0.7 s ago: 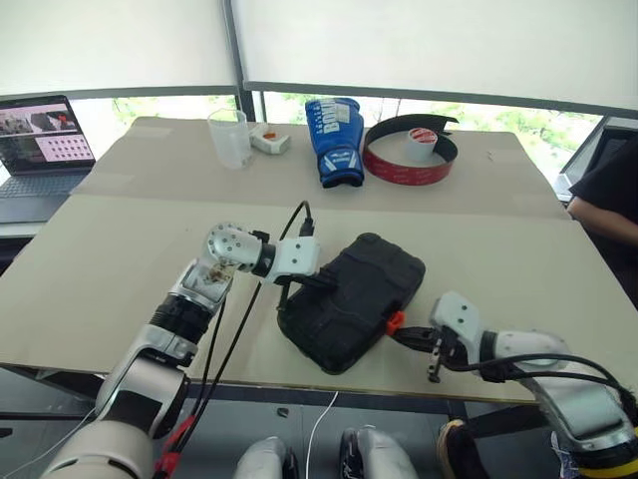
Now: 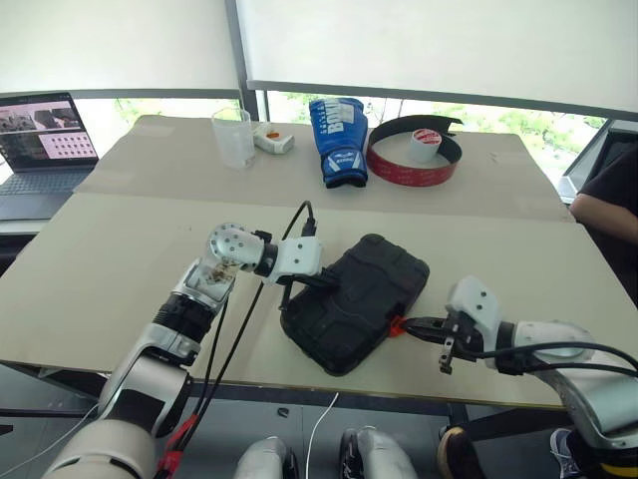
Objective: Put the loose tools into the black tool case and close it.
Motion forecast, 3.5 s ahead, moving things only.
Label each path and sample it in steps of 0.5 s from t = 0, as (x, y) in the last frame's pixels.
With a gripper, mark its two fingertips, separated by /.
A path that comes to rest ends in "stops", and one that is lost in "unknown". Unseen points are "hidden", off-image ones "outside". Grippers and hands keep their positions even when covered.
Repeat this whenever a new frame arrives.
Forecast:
black tool case: (354, 303) (354, 303) (351, 301) (347, 297) (349, 299) (352, 301) (346, 299) (342, 298)
left gripper: (339, 283)/(338, 278) (339, 283)/(338, 278) (337, 281)/(336, 276) (342, 281)/(342, 276) (350, 287)/(349, 282) (357, 292)/(357, 287) stops
right gripper: (401, 326)/(403, 322) (402, 346)/(404, 342) (396, 331)/(398, 326) (391, 319)/(393, 315) (394, 323)/(396, 319) (396, 327)/(398, 323) (391, 323)/(393, 319) (388, 320)/(390, 316)

